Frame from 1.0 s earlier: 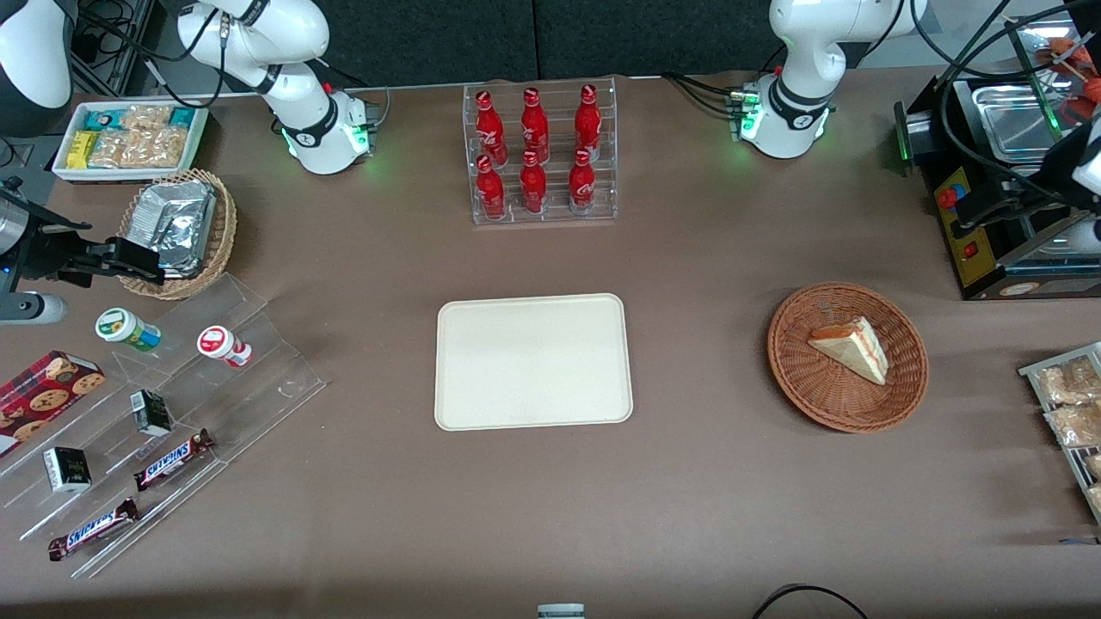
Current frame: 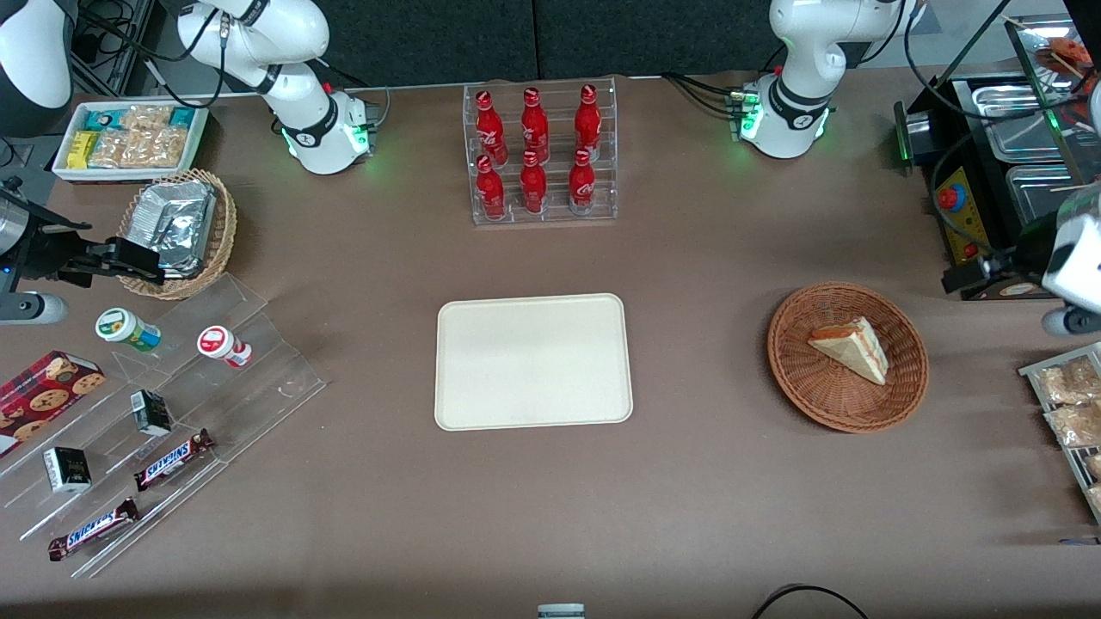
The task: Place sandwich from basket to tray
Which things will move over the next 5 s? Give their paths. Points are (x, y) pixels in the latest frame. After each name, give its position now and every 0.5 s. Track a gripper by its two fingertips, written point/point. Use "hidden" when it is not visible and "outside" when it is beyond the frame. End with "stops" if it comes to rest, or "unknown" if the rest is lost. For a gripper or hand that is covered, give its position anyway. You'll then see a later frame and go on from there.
triangular sandwich: (853, 347) (853, 347) (853, 347) (853, 347) (853, 349) (853, 351) (853, 352) (855, 351) (841, 339) (765, 335) (639, 353)
gripper: (949, 286)/(1014, 269) (946, 334)/(992, 304) (903, 355)/(926, 316) (872, 360)/(887, 319) (854, 356)/(869, 316) (848, 360)/(863, 320) (844, 357)/(856, 325) (847, 348)/(851, 339) (848, 322)/(855, 313) (752, 308)/(763, 301) (623, 320)/(636, 315)

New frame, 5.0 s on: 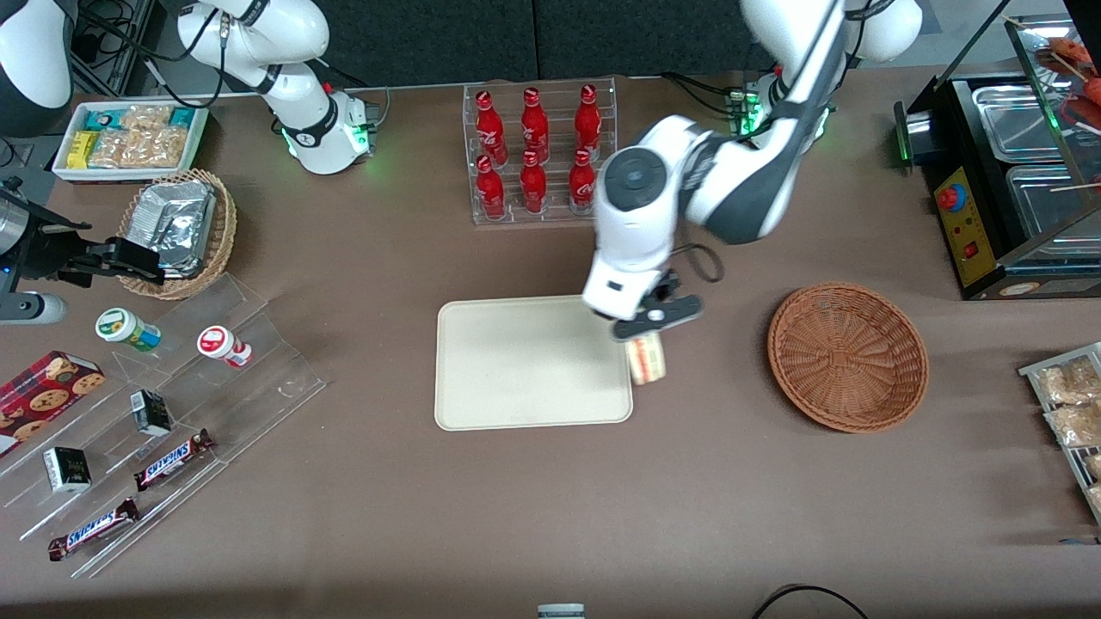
triangular sandwich: (643, 352) (585, 356) (561, 358) (557, 356) stops
gripper: (631, 319)/(644, 314) (579, 326)/(587, 324) (557, 333)/(566, 332) (555, 331)/(565, 331) (546, 331)/(577, 328) (540, 329)/(589, 321) (597, 319)/(651, 302) (714, 336)/(769, 304) (822, 321)/(881, 292) (891, 254)/(958, 234) (875, 225)/(942, 210)

